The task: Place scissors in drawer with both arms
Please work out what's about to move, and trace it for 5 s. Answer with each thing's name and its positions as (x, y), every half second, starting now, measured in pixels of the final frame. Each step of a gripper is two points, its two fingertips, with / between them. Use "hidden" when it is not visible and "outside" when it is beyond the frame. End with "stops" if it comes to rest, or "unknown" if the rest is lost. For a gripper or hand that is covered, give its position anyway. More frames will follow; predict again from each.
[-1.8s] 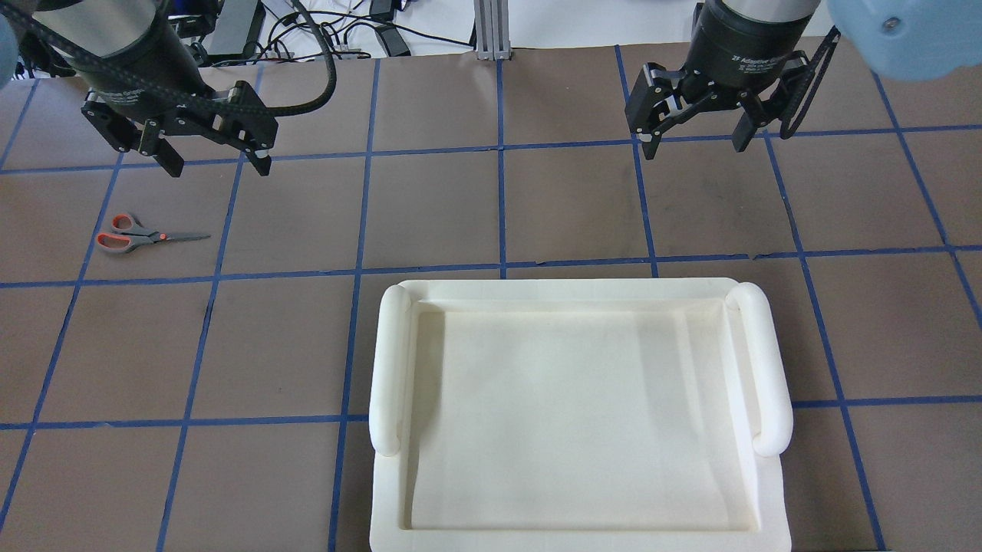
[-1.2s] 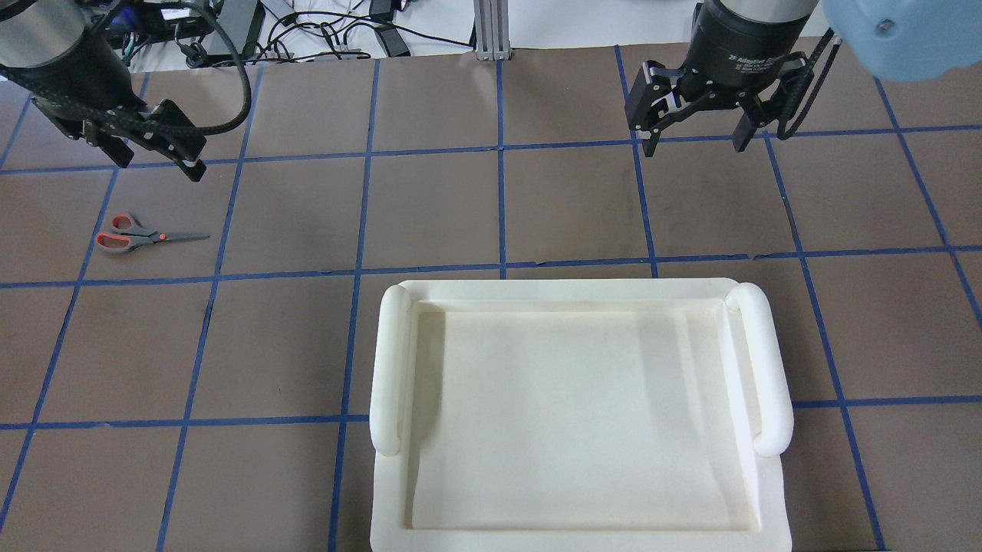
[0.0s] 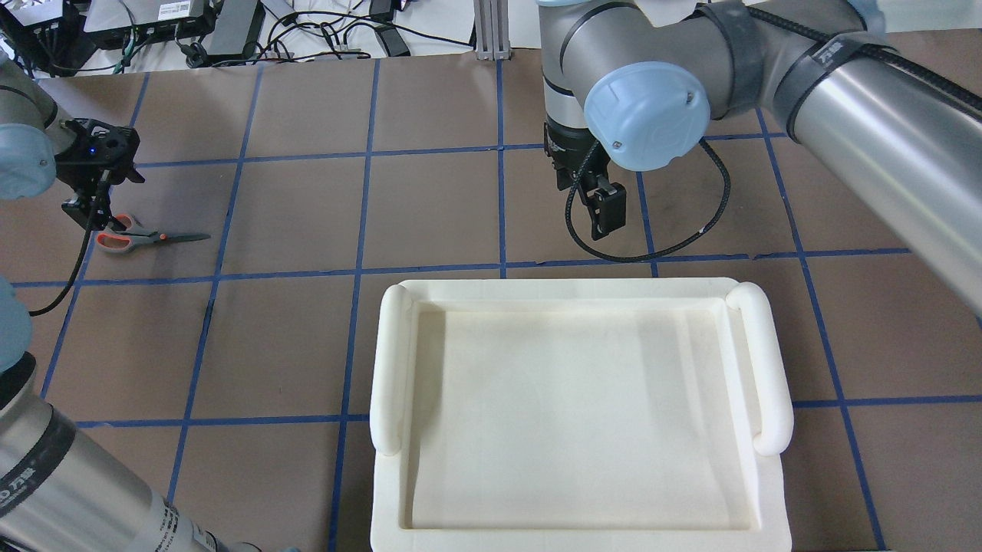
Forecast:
orange-handled scissors: (146, 235) (146, 235) (146, 235) (146, 235) (146, 235) (145, 235) (143, 238) (140, 233) (135, 224) (135, 200) (144, 181)
robot's left gripper: (142, 186)/(124, 230) (150, 205)/(123, 246) (150, 212)/(125, 253) (154, 221)/(132, 262) (156, 222)/(135, 261) (157, 226)/(139, 261) (156, 233)/(144, 256) (152, 232)/(143, 249) (145, 218)/(137, 235) (149, 191)/(140, 209) (158, 169)/(147, 189)
robot's right gripper: (569, 190)/(600, 236) (553, 211)/(572, 259) (537, 227)/(546, 275) (537, 244)/(543, 291) (542, 257)/(548, 302) (545, 265)/(551, 310) (544, 270)/(550, 313) (542, 273)/(547, 315) (541, 277)/(547, 319) (540, 278)/(546, 319) (530, 257)/(539, 299)

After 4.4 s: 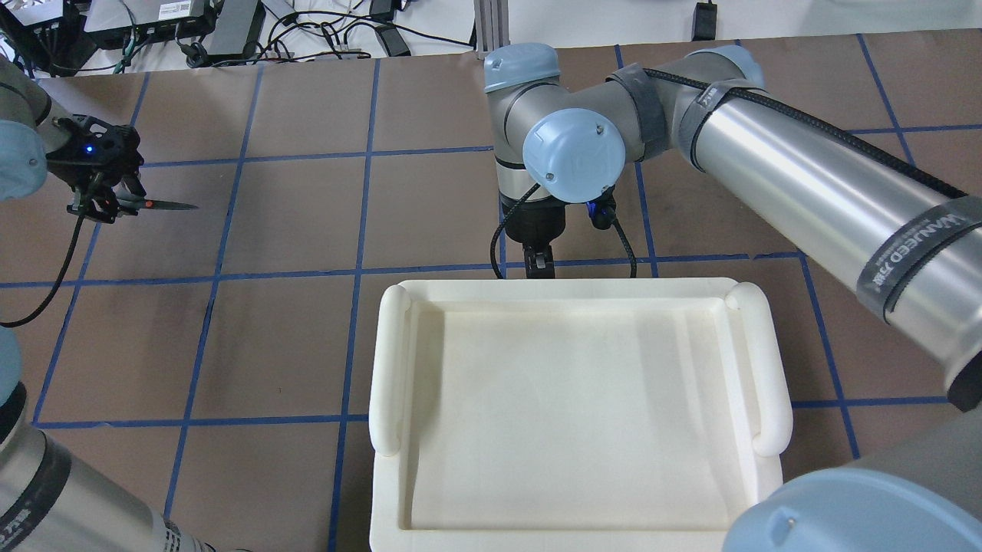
orange-handled scissors: (133, 202) (143, 184) (160, 172) (186, 174) (209, 181) (227, 187) (232, 188) stops
wooden drawer with white handle: hidden hidden (548, 338) (547, 325) (545, 311) (543, 298) (543, 289) (543, 281) (545, 274) (548, 268) (549, 264)
robot's left gripper: (147, 196)/(138, 214) (157, 171)/(146, 191) (172, 165)/(161, 186) (195, 171)/(184, 194) (224, 180)/(214, 203) (234, 185)/(226, 209) (245, 186)/(238, 211) stops
robot's right gripper: (541, 279)/(547, 320) (531, 259)/(540, 302) (524, 245)/(539, 288) (519, 232)/(537, 275) (515, 218)/(534, 260) (512, 204)/(531, 246) (511, 196)/(532, 238) (510, 187)/(531, 227) (514, 178)/(535, 219) (517, 175)/(539, 215) (518, 172)/(540, 212)

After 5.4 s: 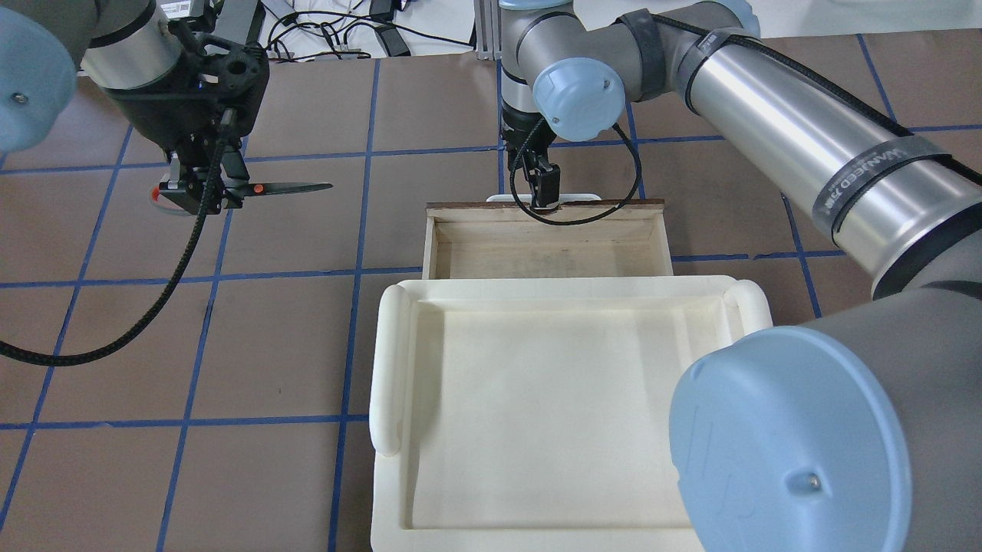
orange-handled scissors: (239, 190) (239, 190) (239, 190) (239, 190) (256, 193) (303, 203) (405, 208) (446, 217) (481, 227) (505, 242) (515, 249)
robot's left gripper: (245, 186)/(238, 210) (246, 186)/(238, 211) (246, 186)/(239, 211) (246, 186)/(239, 211) (263, 189)/(256, 214) (348, 207)/(342, 232) (409, 209)/(406, 233) (463, 216)/(461, 239) (489, 224)/(488, 247) (505, 239)/(504, 261) (518, 246)/(517, 268)
robot's right gripper: (520, 168)/(541, 208) (524, 165)/(546, 205) (523, 166)/(545, 205) (523, 156)/(546, 197) (542, 120)/(580, 162) (594, 81)/(651, 115) (654, 54)/(730, 73) (672, 58)/(756, 68) (663, 81)/(748, 87) (651, 92)/(734, 96) (650, 97)/(733, 100)

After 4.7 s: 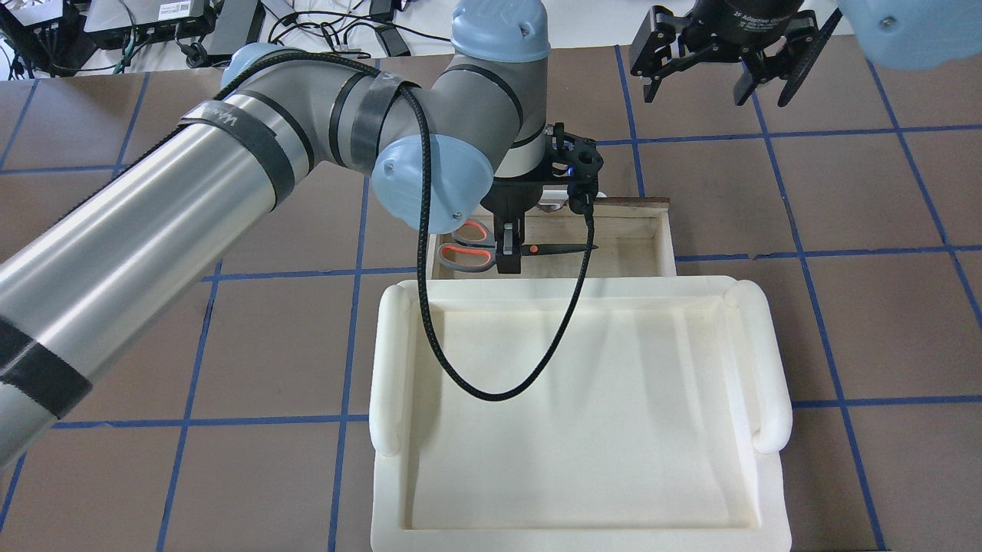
orange-handled scissors: (513, 248) (517, 251) (526, 258) (528, 265) (528, 271) stops
robot's left gripper: (512, 244)/(511, 266) (522, 249)/(522, 271) (528, 256)/(527, 277) (529, 260)/(529, 281) (527, 267)/(527, 288) (527, 253)/(526, 296) (514, 204)/(514, 261) (395, 121)/(421, 178) (262, 124)/(328, 153) (216, 205)/(298, 206) (213, 221)/(297, 211)
robot's right gripper: (651, 94)/(734, 97) (651, 99)/(734, 101) (652, 102)/(734, 104) (654, 108)/(737, 110) (656, 122)/(739, 123) (656, 131)/(739, 132) (656, 134)/(739, 135) (667, 140)/(752, 139) stops

